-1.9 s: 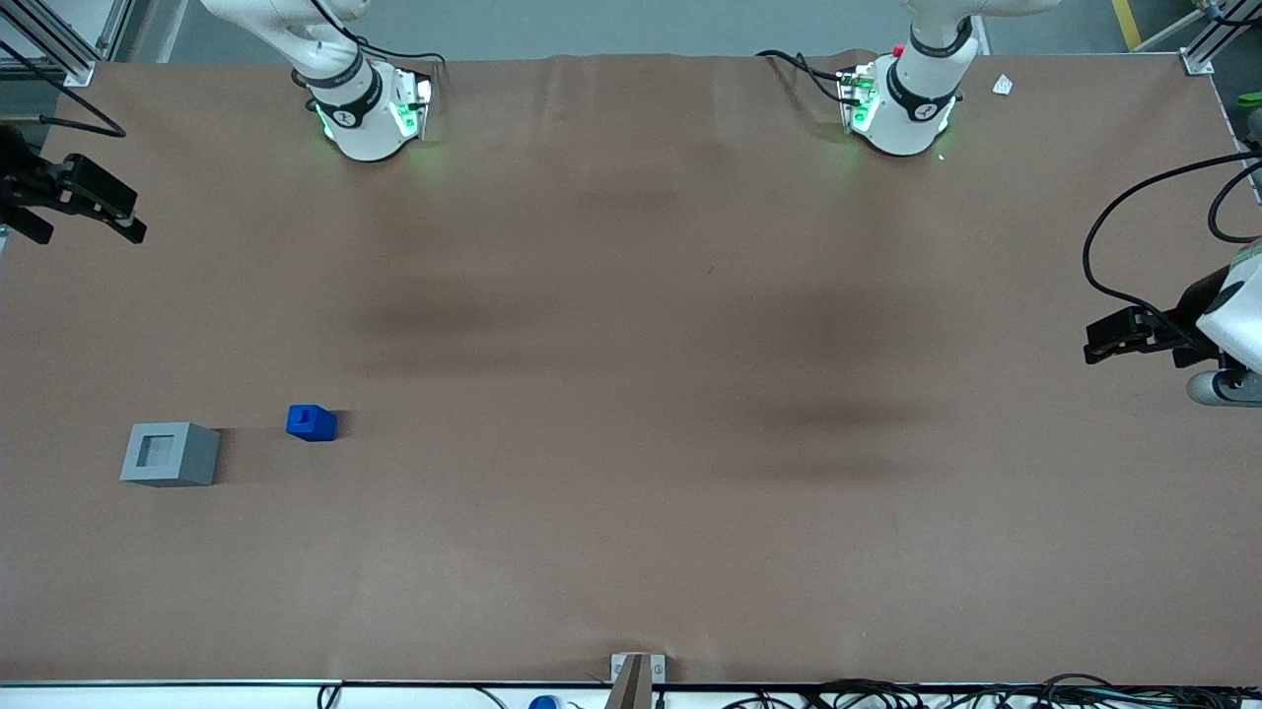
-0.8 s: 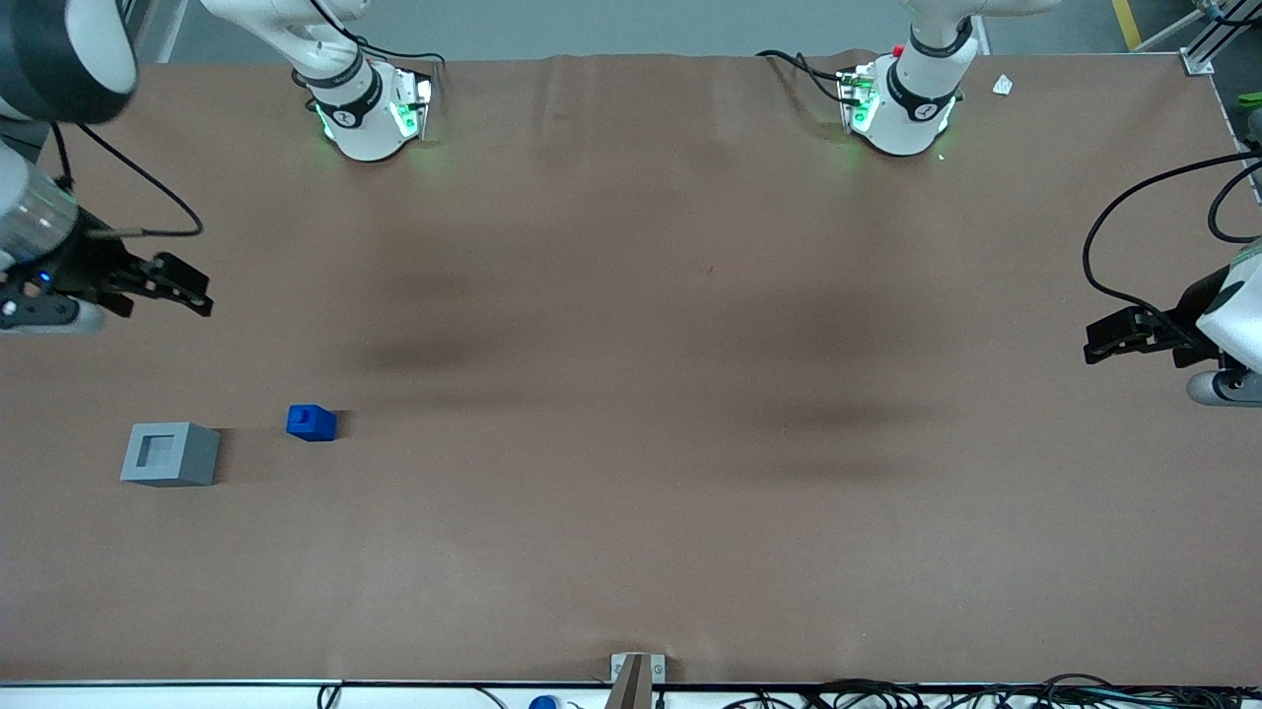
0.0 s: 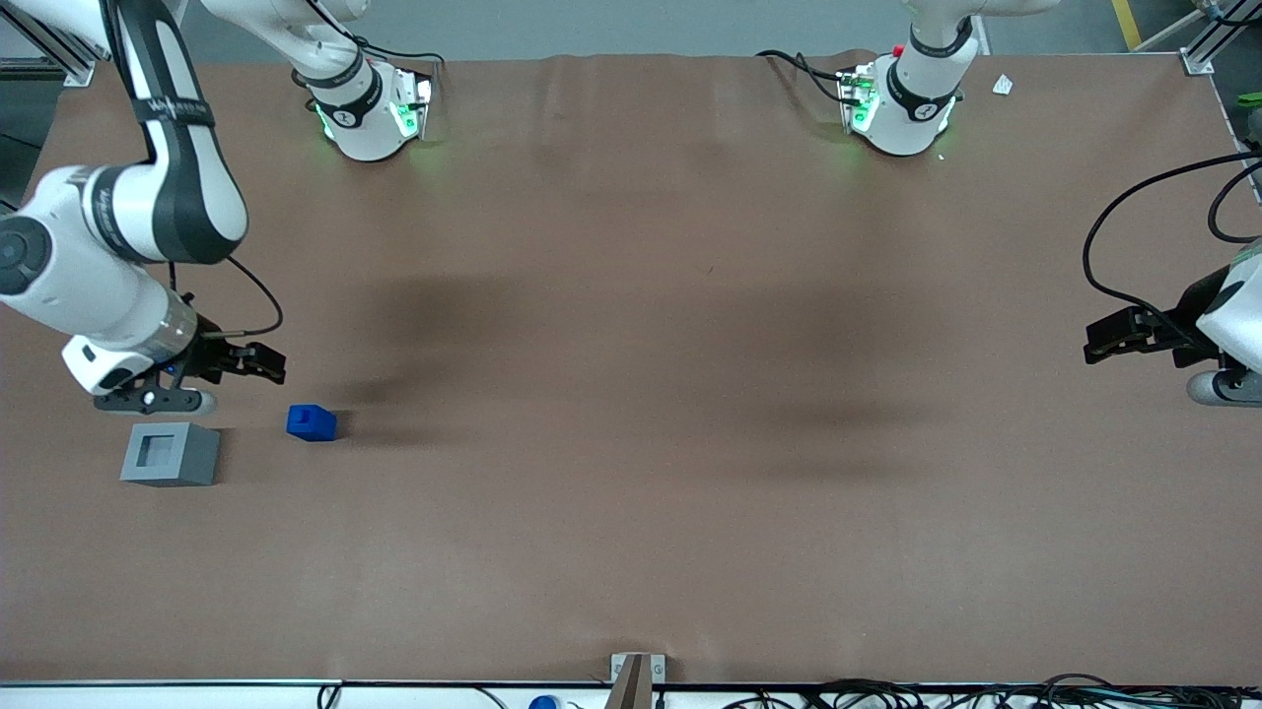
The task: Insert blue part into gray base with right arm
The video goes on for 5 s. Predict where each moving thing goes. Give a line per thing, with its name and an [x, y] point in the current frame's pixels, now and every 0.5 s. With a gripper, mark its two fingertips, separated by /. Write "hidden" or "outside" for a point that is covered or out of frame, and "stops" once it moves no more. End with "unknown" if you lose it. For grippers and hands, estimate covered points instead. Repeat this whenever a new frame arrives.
blue block part: [310, 421] [310, 421] [310, 421] [310, 421] [308, 425] [267, 417] [204, 414] [163, 419] [135, 427] [130, 436] [132, 440]
gripper: [224, 379]/[282, 379] [258, 402]/[305, 402] [278, 415]/[320, 414] [285, 418]/[324, 417] [295, 420]/[323, 419] [250, 411]/[281, 411] [183, 406]/[216, 409] [142, 410]/[175, 411] [117, 422]/[148, 423] [107, 429]/[139, 430] [118, 437]/[149, 437]

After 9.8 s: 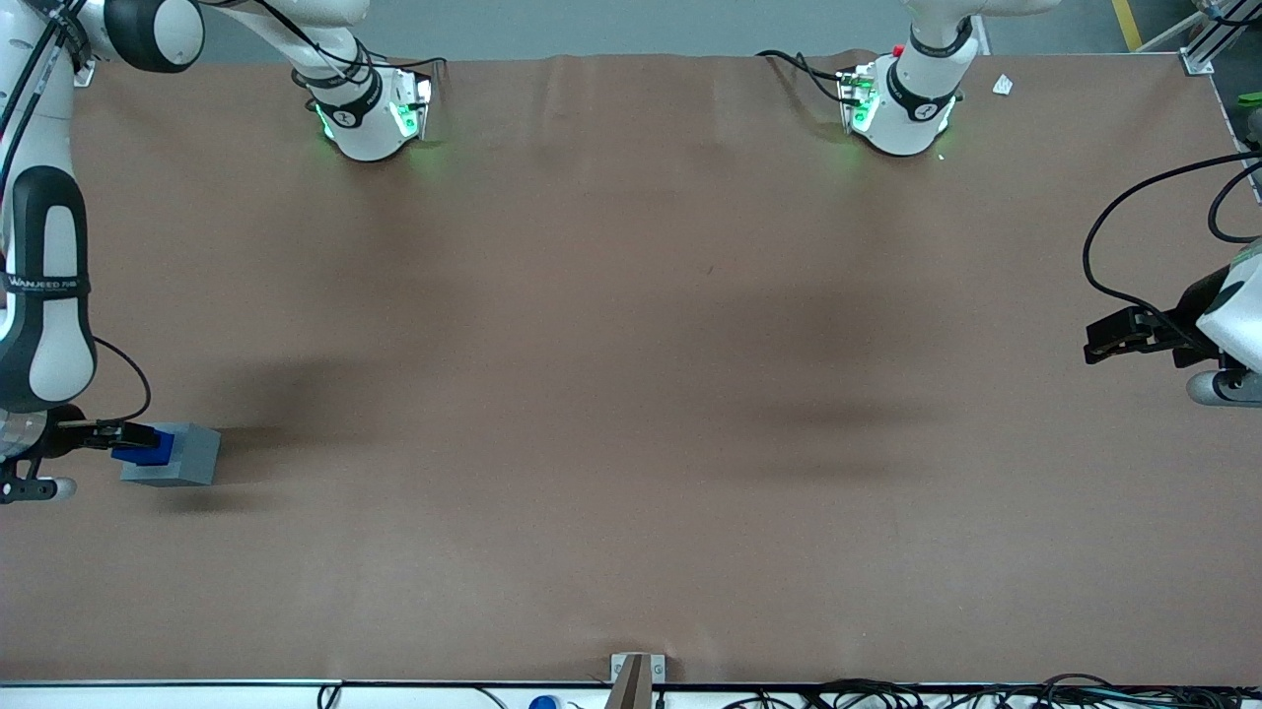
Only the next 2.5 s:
gripper: [114, 444]/[159, 442] [100, 451]/[157, 450] [103, 416]/[165, 420] [100, 359]/[168, 356] [91, 323]/[164, 319] [82, 276]/[163, 271]

